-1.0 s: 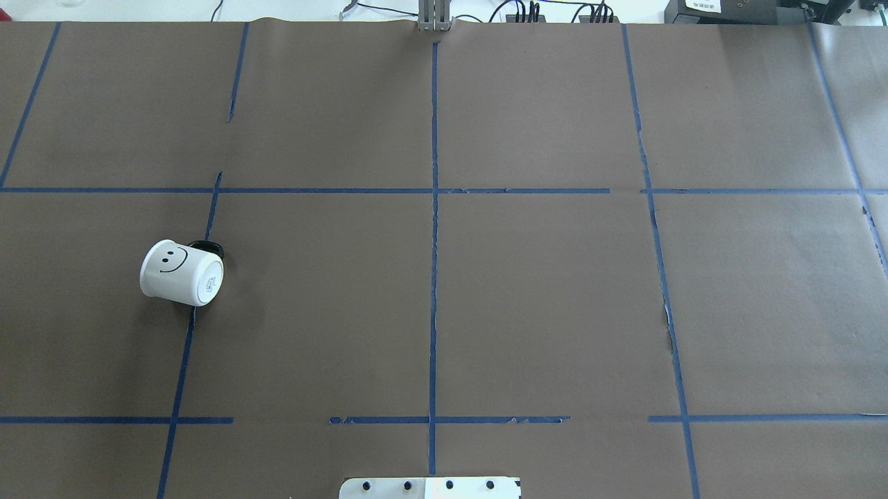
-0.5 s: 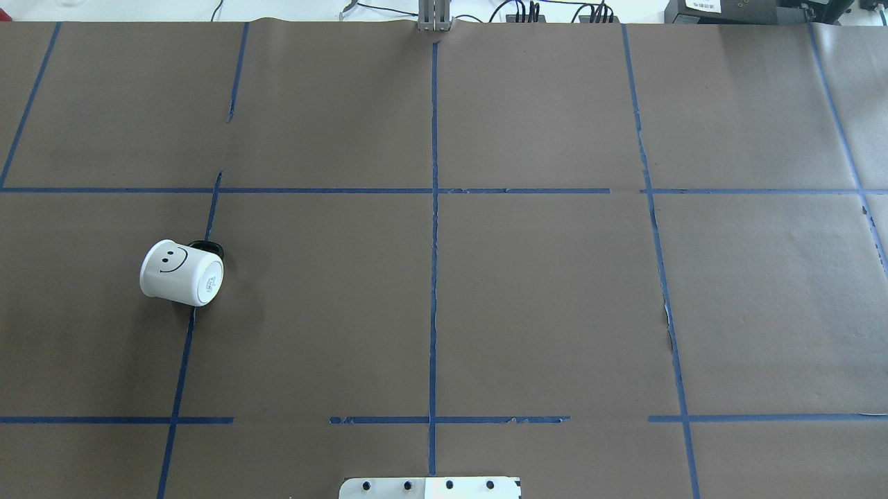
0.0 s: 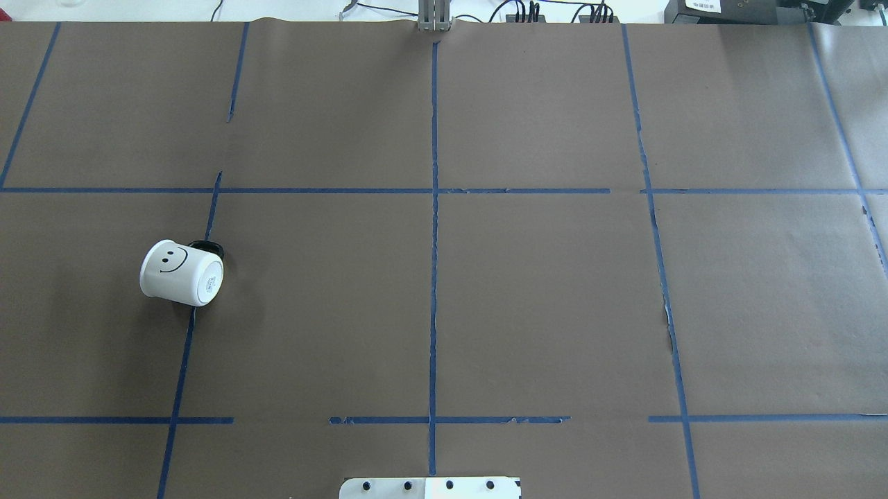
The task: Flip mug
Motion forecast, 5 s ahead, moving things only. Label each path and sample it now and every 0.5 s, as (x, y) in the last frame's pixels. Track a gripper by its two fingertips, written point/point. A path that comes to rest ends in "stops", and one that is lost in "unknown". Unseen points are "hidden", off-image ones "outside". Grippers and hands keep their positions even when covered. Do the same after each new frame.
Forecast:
white smiley mug: (183, 273) (183, 273) (183, 273) (183, 273) (183, 273) (188, 275) (194, 277) (216, 270) (260, 243) (322, 218) (386, 219)
robot's left gripper: outside outside (18, 223)/(51, 217) (71, 256)/(87, 256) (117, 253)/(129, 252) (179, 261)/(188, 258) (196, 269)/(204, 266) (221, 265)/(222, 264) (268, 236)/(268, 235) (342, 204)/(344, 202) (416, 200)/(418, 198)

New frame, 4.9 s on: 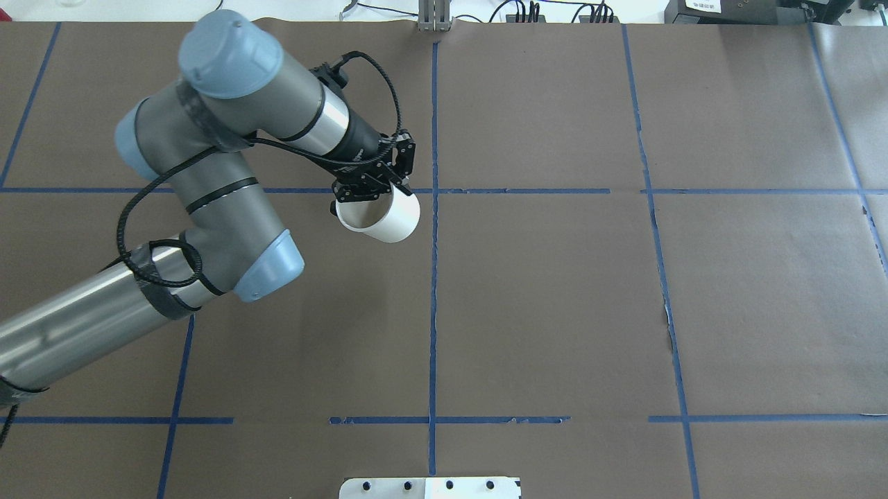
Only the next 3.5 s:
white smiley mug: (377, 213) (427, 247) (437, 266) stops
robot's left gripper: (404, 194)/(407, 193) (451, 233)/(453, 231) (457, 259)/(460, 258) (409, 248)/(456, 227) (261, 154)/(323, 144) outside/(61, 120) outside outside

